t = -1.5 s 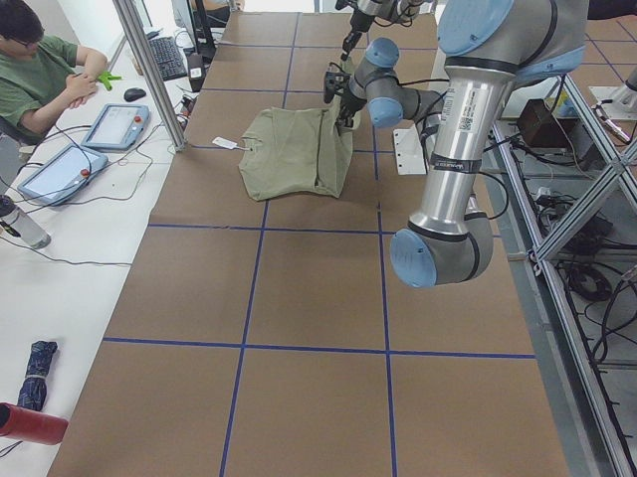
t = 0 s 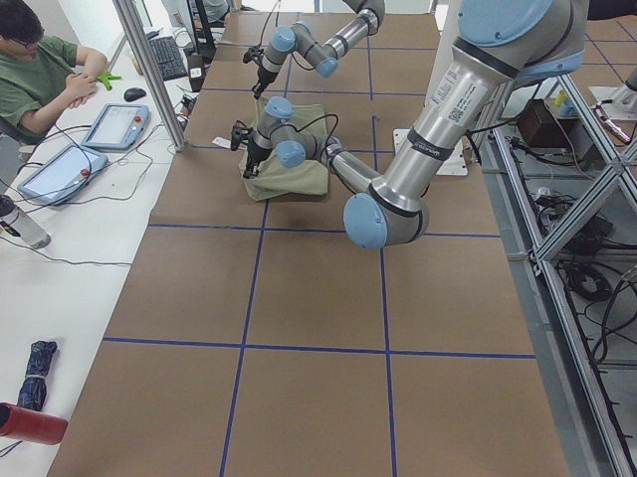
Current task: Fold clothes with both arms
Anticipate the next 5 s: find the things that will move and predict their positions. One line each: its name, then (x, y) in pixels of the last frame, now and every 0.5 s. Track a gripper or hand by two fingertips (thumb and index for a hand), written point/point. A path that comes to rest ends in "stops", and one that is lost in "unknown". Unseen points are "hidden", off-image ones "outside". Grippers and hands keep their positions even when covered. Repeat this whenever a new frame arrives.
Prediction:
olive green shirt: (284, 151) (284, 152) (284, 153) (284, 153) (284, 153) (285, 153) (285, 153) (281, 160) (275, 170) (263, 179) (250, 188)
robot's left gripper: (246, 176)/(246, 175) (248, 181)/(248, 180) (249, 183)/(251, 172) (276, 179)/(282, 159) (314, 189)/(314, 170) (318, 199)/(317, 182) (317, 192)/(317, 187) (316, 190)/(316, 189) (274, 211)/(274, 210) (208, 220)/(208, 219) (186, 219)/(187, 217)
robot's right gripper: (256, 98)/(256, 98) (256, 100)/(256, 99) (256, 104)/(261, 98) (262, 98)/(269, 86) (262, 97)/(270, 86) (262, 97)/(270, 86) (263, 97)/(270, 86) (263, 97)/(270, 86) (263, 98)/(271, 87) (264, 100)/(271, 89) (266, 102)/(273, 92)

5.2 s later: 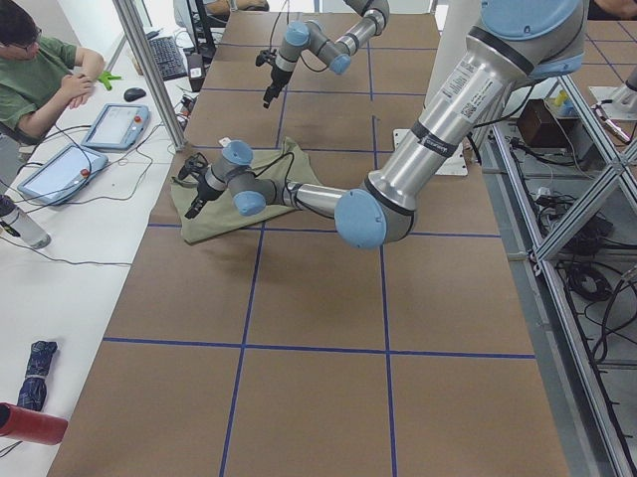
olive green shirt: (245, 192) (245, 192) (245, 192) (245, 192) (245, 192) (245, 191) (246, 191) (260, 181) (282, 167) (303, 152) (305, 151)
robot's left gripper: (188, 217)/(194, 207) (205, 213)/(217, 194) (207, 212)/(219, 193) (207, 213)/(220, 194) (208, 213)/(220, 194) (208, 213)/(220, 194) (208, 212)/(220, 193) (208, 212)/(220, 192) stops
robot's right gripper: (265, 107)/(274, 97) (256, 130)/(267, 123) (255, 147)/(265, 139) (259, 151)/(266, 145) (263, 154)/(269, 148) (265, 153)/(268, 151) (266, 150)/(266, 150) (289, 138)/(289, 138) (324, 125)/(324, 125) (336, 119)/(336, 118) (332, 122)/(333, 112)

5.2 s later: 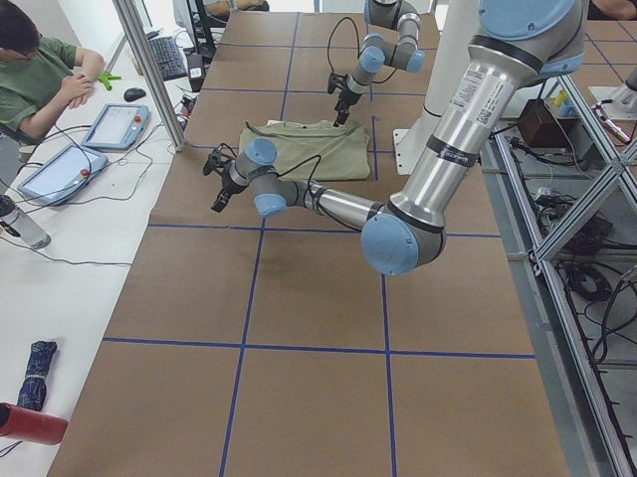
hand on the left: (84, 77)/(93, 87) (84, 77)/(93, 87) (84, 77)/(93, 87) (84, 77)/(93, 87) (84, 77)/(93, 87) (84, 77)/(93, 87) (84, 77)/(93, 87) (81, 74)/(91, 85) (76, 71)/(88, 81) (63, 55)/(72, 62) (40, 25)/(41, 27)
robot's left gripper: (214, 208)/(225, 189) (215, 208)/(225, 188) (215, 209)/(225, 188) (217, 210)/(227, 189) (218, 210)/(227, 189) (219, 209)/(228, 188) (219, 209)/(228, 188) (220, 209)/(229, 188) (221, 209)/(230, 188) (226, 204)/(235, 183) (277, 176)/(278, 152)
robot's right gripper: (334, 127)/(335, 112) (346, 136)/(342, 126) (343, 133)/(337, 125) (344, 132)/(338, 124) (345, 131)/(343, 129) (344, 125)/(344, 125) (344, 119)/(344, 119) (344, 118)/(344, 118) (351, 118)/(351, 118) (349, 121)/(352, 117) (340, 113)/(347, 112)

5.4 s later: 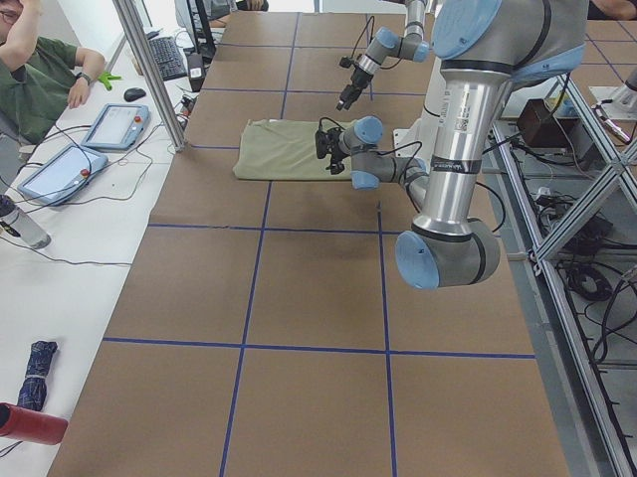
hand on the left: (24, 3)/(18, 1) (77, 43)/(85, 43) (106, 64)/(117, 68) (112, 69)/(121, 76) stops
hand on the right: (69, 97)/(71, 107) (53, 71)/(51, 83) (44, 38)/(38, 40) (42, 18)/(33, 13) (42, 13)/(34, 9) (43, 9)/(35, 6) (43, 9)/(35, 4) (44, 9)/(35, 3) (49, 9)/(40, 3) (54, 9)/(44, 2) (58, 9)/(47, 2)
robot's left gripper: (324, 168)/(323, 144) (353, 175)/(348, 153) (363, 177)/(357, 158) (366, 180)/(360, 161) (369, 179)/(363, 162) (368, 173)/(366, 167) (364, 162)/(364, 161) stops
robot's right gripper: (337, 110)/(344, 110) (333, 109)/(341, 108) (332, 109)/(340, 108) (332, 109)/(340, 108) (332, 110)/(340, 109) (332, 111)/(340, 110) (331, 114)/(339, 114) (343, 122)/(352, 120) (356, 129)/(364, 125) stops

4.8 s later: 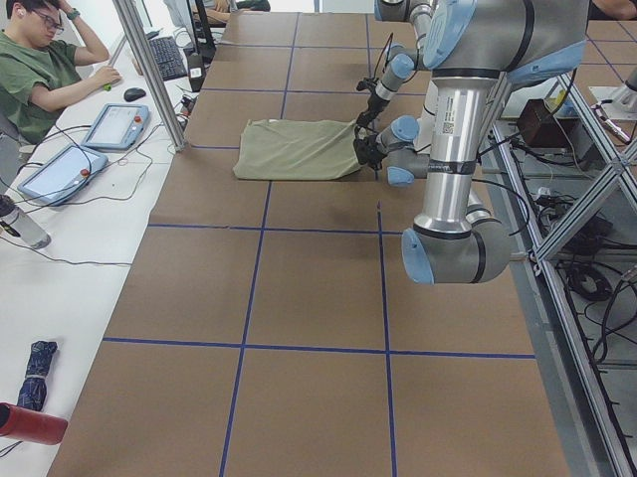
olive green shirt: (302, 150) (302, 150) (302, 150) (314, 147) (325, 145) (336, 142) (332, 146) (327, 150) (324, 152) stops
hand on the right: (57, 9)/(47, 2) (59, 8)/(48, 1) (61, 7)/(50, 1) (66, 6)/(55, 1) (71, 4)/(59, 1) (76, 3)/(64, 1) (76, 3)/(64, 1) (76, 3)/(64, 1) (72, 5)/(60, 2) (65, 8)/(54, 2) (60, 10)/(50, 3)
robot's left gripper: (363, 161)/(363, 160) (363, 160)/(363, 159) (363, 160)/(363, 159) (364, 152)/(364, 152) (378, 116)/(378, 115) (385, 108)/(384, 107) (364, 130)/(364, 129) (329, 140)/(329, 139) (304, 154)/(304, 154) (295, 163)/(295, 162) (295, 164)/(295, 162)
robot's right gripper: (355, 131)/(362, 128) (353, 134)/(360, 130) (353, 133)/(355, 132) (352, 127)/(353, 127) (369, 94)/(369, 93) (374, 85)/(375, 85) (360, 104)/(360, 103) (336, 113)/(337, 113) (318, 120)/(319, 119) (304, 127)/(304, 126) (298, 126)/(300, 125)

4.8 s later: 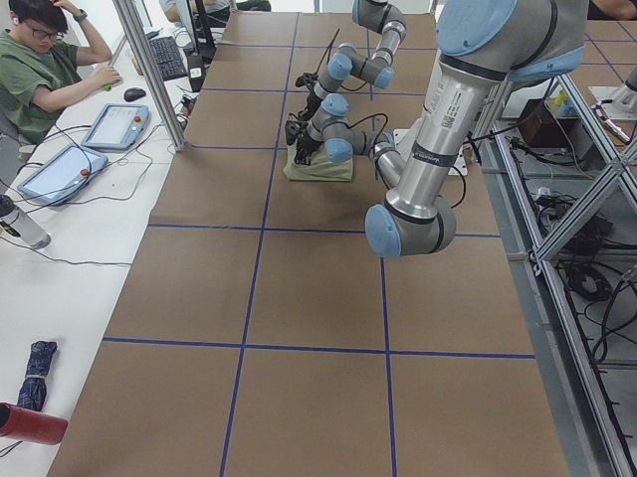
robot's left gripper: (295, 164)/(295, 163) (290, 167)/(291, 156) stops
robot's right gripper: (299, 126)/(300, 125) (294, 126)/(303, 119) (313, 136)/(321, 125) (304, 140)/(310, 126) (275, 121)/(282, 106) (263, 117)/(271, 104) (275, 132)/(284, 122) (284, 137)/(291, 129) (289, 136)/(290, 135) (287, 133)/(287, 133) (282, 127)/(282, 127)

